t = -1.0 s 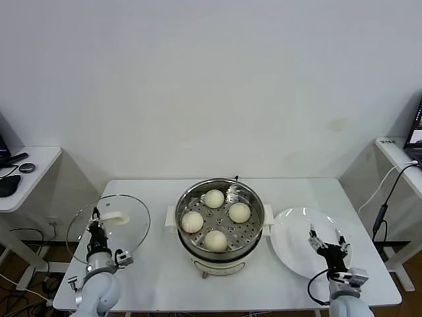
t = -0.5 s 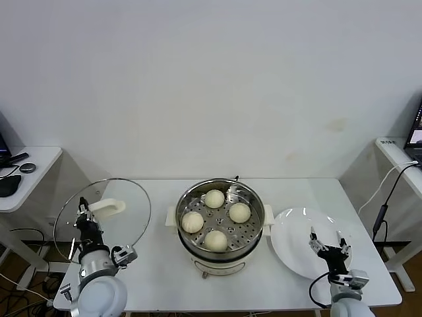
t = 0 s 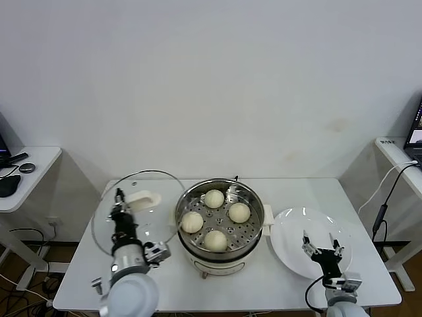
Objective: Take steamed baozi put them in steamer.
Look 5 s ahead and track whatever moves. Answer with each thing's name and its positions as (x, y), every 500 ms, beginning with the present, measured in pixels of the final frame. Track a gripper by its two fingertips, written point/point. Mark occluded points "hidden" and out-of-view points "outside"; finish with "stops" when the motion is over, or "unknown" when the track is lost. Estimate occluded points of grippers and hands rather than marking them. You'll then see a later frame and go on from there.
glass lid with white handle: (140, 215) (175, 212) (210, 210) (223, 211) (221, 213) stops
robot's left gripper: (115, 189)/(117, 191) (171, 180)/(173, 182) (204, 179)/(205, 181) (213, 184)/(213, 186) (210, 187)/(211, 190) (211, 188)/(211, 190) (211, 189)/(211, 191) (210, 190)/(211, 202) (198, 191)/(209, 212) (152, 202)/(180, 219) (126, 251)/(157, 257)
robot's right gripper: (334, 233)/(309, 229) (327, 235)/(302, 233) (325, 236)/(300, 234) (326, 236)/(301, 234) (324, 236)/(299, 234) (323, 236)/(299, 234) (322, 236)/(297, 234) (322, 236)/(297, 234) (322, 237)/(297, 236) (320, 247)/(294, 249) (312, 258)/(286, 261)

